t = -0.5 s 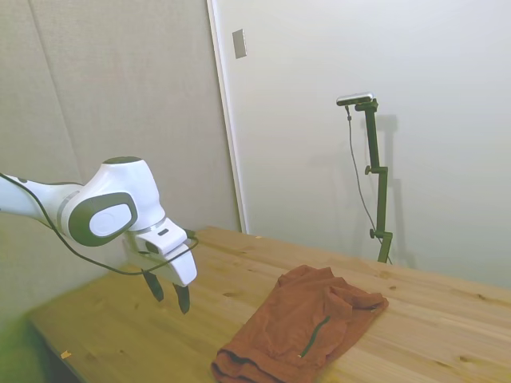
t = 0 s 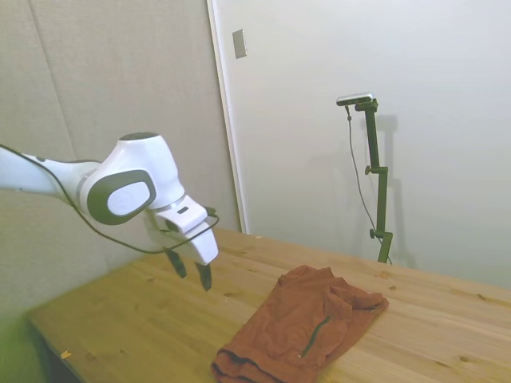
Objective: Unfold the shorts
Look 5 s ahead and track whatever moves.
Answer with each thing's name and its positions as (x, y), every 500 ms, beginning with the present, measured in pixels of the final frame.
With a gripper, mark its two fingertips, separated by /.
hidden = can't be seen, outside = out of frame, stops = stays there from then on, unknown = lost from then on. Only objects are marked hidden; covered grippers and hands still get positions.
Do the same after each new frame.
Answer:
robot gripper: (184, 278)/(207, 291) (246, 272)/(269, 290) (308, 266)/(332, 288) (329, 280)/(353, 302) (342, 291)/(365, 312) (347, 299)/(363, 313) (345, 298)/(352, 303) (319, 276)/(324, 279) (291, 257)/(295, 260) (261, 254)/(266, 257) (231, 252)/(237, 254)

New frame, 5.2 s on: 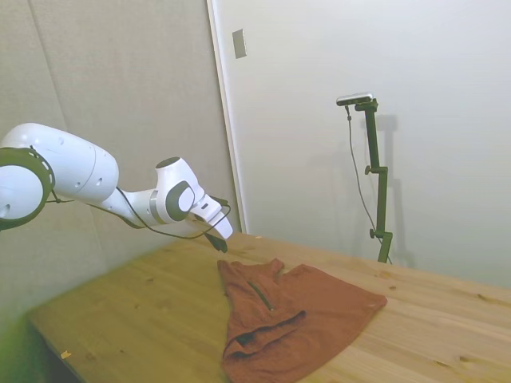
rust-brown shorts: (294, 320) (294, 320) (294, 320) (294, 320) (294, 320) (294, 320) (294, 320) (292, 320) (284, 319) (269, 320) (252, 322)
robot gripper: (220, 251)/(225, 253) (231, 253)/(249, 260) (251, 271)/(279, 279) (272, 293)/(310, 302) (278, 304)/(311, 314) (280, 309)/(306, 318) (283, 311)/(299, 315) (270, 303)/(277, 305) (206, 289)/(212, 288) (166, 306)/(174, 305) (133, 332)/(143, 330)

